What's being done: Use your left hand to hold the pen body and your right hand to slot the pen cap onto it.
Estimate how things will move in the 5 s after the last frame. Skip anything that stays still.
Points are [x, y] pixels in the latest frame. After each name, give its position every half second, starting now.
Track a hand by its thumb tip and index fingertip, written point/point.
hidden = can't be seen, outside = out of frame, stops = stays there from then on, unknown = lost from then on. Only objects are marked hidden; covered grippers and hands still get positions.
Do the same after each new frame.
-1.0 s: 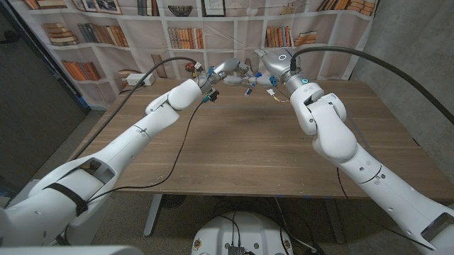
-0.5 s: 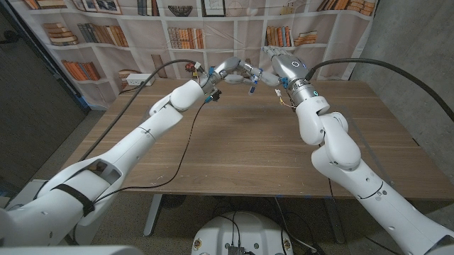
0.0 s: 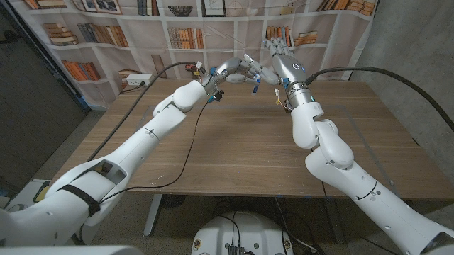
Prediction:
right robot hand: [244, 55]/[265, 40] [240, 57]/[260, 45] [238, 62]/[257, 50] [238, 64]/[256, 53] [238, 65]/[258, 54] [239, 65]/[260, 55] [239, 66]/[260, 55] [238, 67]/[260, 55] [237, 68]/[260, 54] stops

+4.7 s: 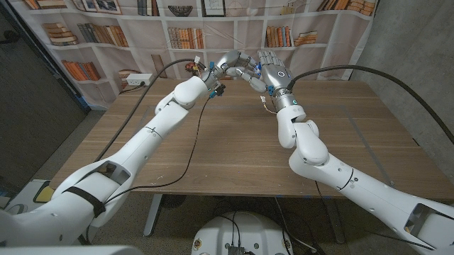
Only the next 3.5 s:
right robot hand: [235, 70]/[258, 52] [235, 69]/[259, 50] [235, 68]/[260, 49] [237, 68]/[261, 51] [238, 66]/[262, 49] [248, 60]/[270, 45] [259, 53]/[279, 39] [271, 47]/[289, 34]

